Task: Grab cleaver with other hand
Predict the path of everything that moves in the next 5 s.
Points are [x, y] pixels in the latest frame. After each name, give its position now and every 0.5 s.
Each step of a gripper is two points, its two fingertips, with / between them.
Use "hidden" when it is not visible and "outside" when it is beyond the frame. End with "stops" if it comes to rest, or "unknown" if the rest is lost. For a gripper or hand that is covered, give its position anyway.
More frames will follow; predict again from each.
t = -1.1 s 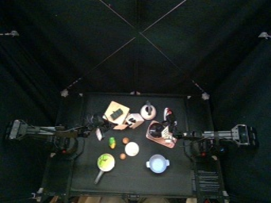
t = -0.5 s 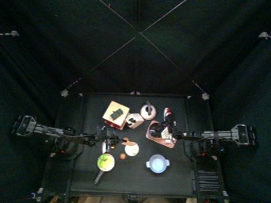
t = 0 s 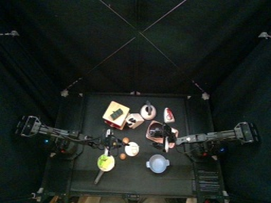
toy cleaver with wooden blade: [130, 145] [134, 141] [134, 146] [132, 147] [131, 142] [132, 140] [132, 140] [132, 139] [131, 140] [133, 142] [134, 144]
robot's left gripper: [124, 144]/[123, 149] [126, 144]/[125, 149] [124, 144]/[124, 149] [122, 142]/[121, 147] [121, 138]/[120, 143] [122, 136]/[121, 140] [121, 134]/[120, 139] [121, 135]/[120, 140] [121, 136]/[120, 141] [123, 141]/[122, 145] [123, 144]/[122, 148]
robot's right gripper: [151, 145]/[152, 136] [150, 144]/[152, 136] [150, 142]/[152, 136] [151, 133]/[155, 130] [152, 137]/[158, 132] [148, 141]/[151, 133] [142, 146]/[144, 137] [138, 146]/[139, 137] [138, 143]/[139, 140] [141, 143]/[141, 141] [141, 144]/[141, 143]

